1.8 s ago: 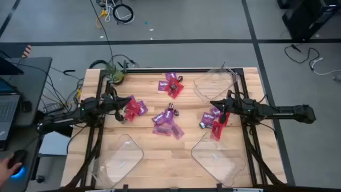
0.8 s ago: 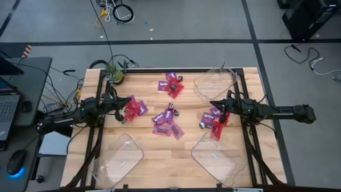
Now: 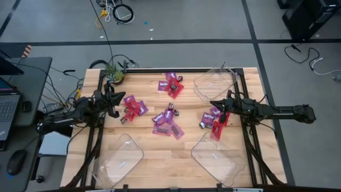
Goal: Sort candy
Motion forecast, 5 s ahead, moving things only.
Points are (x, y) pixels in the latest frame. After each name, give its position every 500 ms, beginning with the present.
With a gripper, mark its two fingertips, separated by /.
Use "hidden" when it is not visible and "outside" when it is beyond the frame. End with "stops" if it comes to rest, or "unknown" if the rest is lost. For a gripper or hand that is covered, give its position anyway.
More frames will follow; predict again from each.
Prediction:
robot's left gripper: (126, 93)/(126, 93) (137, 99)/(137, 99) (152, 99)/(152, 100) (170, 100)/(170, 101) (175, 96)/(176, 101) (175, 93)/(178, 99) (173, 96)/(174, 97) (171, 91)/(171, 91) (169, 92)/(169, 92) (165, 99)/(166, 104) (163, 99)/(164, 106)

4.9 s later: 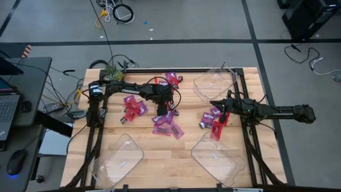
red candy packet: (172, 86) (179, 84) (186, 81) (193, 80) (201, 83) (209, 86) (212, 87) stops
robot's left gripper: (164, 99)/(165, 106) (161, 102)/(161, 102) (176, 89)/(176, 89) (197, 84)/(197, 84) (202, 82)/(202, 85) (208, 86)/(208, 87) (216, 90)/(216, 90) (201, 88)/(201, 88) (177, 91)/(177, 91) (166, 94)/(166, 94) (164, 97)/(164, 97)
robot's right gripper: (210, 102)/(210, 102) (210, 102)/(210, 102) (210, 102)/(210, 102) (210, 102)/(210, 102) (210, 102)/(210, 102) (210, 102)/(210, 102) (210, 100)/(210, 100) (210, 103)/(210, 102) (215, 117)/(216, 114) (220, 126)/(223, 121) (217, 127)/(220, 123)

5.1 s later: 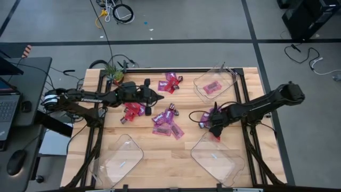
red candy packet: hidden hidden hidden (223, 118) (223, 118) (223, 118) (222, 118) hidden hidden hidden (213, 92)
robot's right gripper: (215, 128)/(219, 124) (213, 132)/(216, 127) (215, 128)/(215, 128) (210, 110)/(210, 109) (220, 122)/(225, 118) (219, 122)/(226, 119) (221, 120)/(221, 120) (218, 112)/(218, 112) (212, 85)/(212, 85) (210, 89)/(211, 89) (210, 91)/(214, 88)

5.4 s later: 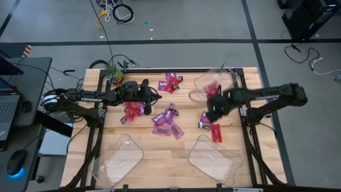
red candy packet: (216, 133) (216, 133) (216, 128) (215, 115) (214, 102) (214, 97) (213, 95) stops
robot's left gripper: (162, 97)/(162, 97) (162, 97)/(162, 97) (162, 97)/(162, 97) (162, 97)/(162, 97) (162, 96)/(162, 96) (161, 96)/(161, 96) (160, 96)/(160, 96) (161, 96)/(161, 96) (166, 89)/(166, 94) (164, 85)/(166, 89) (165, 85)/(167, 88)
robot's right gripper: (216, 116)/(219, 115) (214, 131)/(219, 128) (214, 132)/(218, 129) (218, 128)/(219, 127) (213, 101)/(213, 101) (208, 82)/(208, 81) (210, 83)/(212, 80) (193, 91)/(197, 83) stops

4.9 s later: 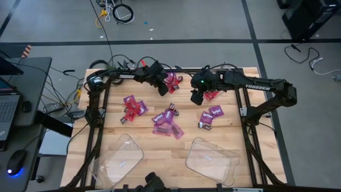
red candy packet: (172, 86) (172, 86) (173, 86) (173, 86) (174, 86) (174, 85) (169, 82) (172, 75) (176, 85) (178, 94) (178, 95)
robot's left gripper: (165, 85)/(167, 88) (166, 87)/(167, 89) (168, 83)/(168, 83) (168, 85)/(169, 88) (167, 85)/(170, 89) (167, 85)/(167, 85) (163, 80)/(163, 80) (167, 74)/(167, 74) (171, 83)/(171, 83) (174, 90)/(174, 90) (174, 90)/(174, 90)
robot's right gripper: (191, 92)/(194, 85) (191, 92)/(194, 85) (191, 91)/(194, 85) (190, 91)/(192, 85) (189, 91)/(192, 85) (190, 91)/(192, 85) (190, 91)/(192, 85) (189, 90)/(191, 84) (183, 90)/(186, 81) (181, 96)/(182, 85) (182, 100)/(182, 95)

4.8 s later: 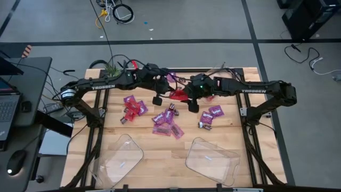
red candy packet: (178, 95) (178, 95) (191, 85) (205, 81) (210, 83) (213, 85) stops
robot's left gripper: (174, 90)/(174, 90) (173, 88)/(173, 89) (170, 84)/(170, 87) (164, 87)/(164, 87) (160, 95)/(160, 95) (159, 97)/(159, 97) (156, 99)/(156, 99) (152, 98)/(152, 98) stops
robot's right gripper: (181, 102)/(181, 92) (182, 98)/(182, 97) (194, 88)/(195, 87) (212, 85)/(212, 85) (214, 89)/(214, 89) (216, 83)/(219, 81) (198, 93)/(201, 88) (174, 125)/(175, 119) (164, 133)/(165, 124) (165, 133)/(166, 128) (165, 130)/(165, 129)

